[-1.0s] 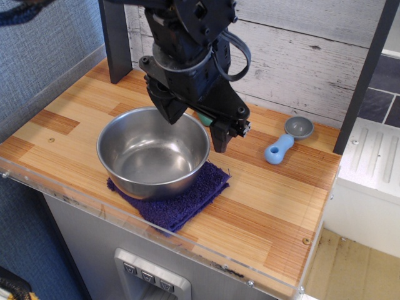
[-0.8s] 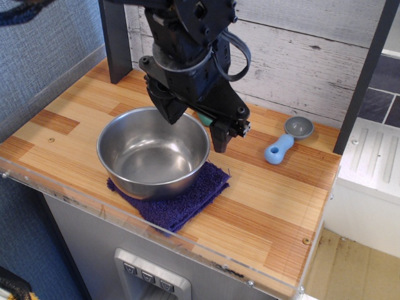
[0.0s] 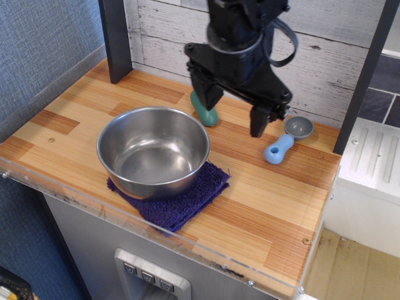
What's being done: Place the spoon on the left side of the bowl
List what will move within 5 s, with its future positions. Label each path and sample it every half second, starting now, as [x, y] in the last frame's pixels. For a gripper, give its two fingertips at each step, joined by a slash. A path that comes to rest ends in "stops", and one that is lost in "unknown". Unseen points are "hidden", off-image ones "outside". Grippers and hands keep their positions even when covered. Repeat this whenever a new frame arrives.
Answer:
blue-handled gray spoon: [289, 139] [289, 139] [289, 139] [290, 140] [290, 140] [284, 126] [266, 84] [213, 61] [157, 43] [139, 58] [122, 82]
black robot gripper: [209, 109]/[256, 136] [241, 124]/[286, 148] [257, 147]/[299, 169] [262, 155]/[293, 171] [266, 159]/[289, 171] [258, 146]/[282, 158] [237, 109]/[264, 121] [185, 85]/[210, 96] [134, 67]/[157, 75] [115, 80]/[137, 88] [99, 102]/[120, 111]

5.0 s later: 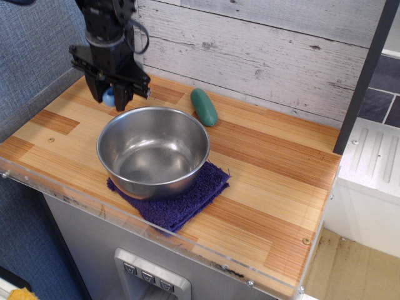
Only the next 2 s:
blue-handled gray spoon: [122, 82] [127, 93] [124, 99] stops
black robot gripper: [99, 102]/[120, 111] [107, 110]/[128, 117] [103, 111]/[131, 119] [94, 106]/[134, 118] [97, 87]/[136, 97]

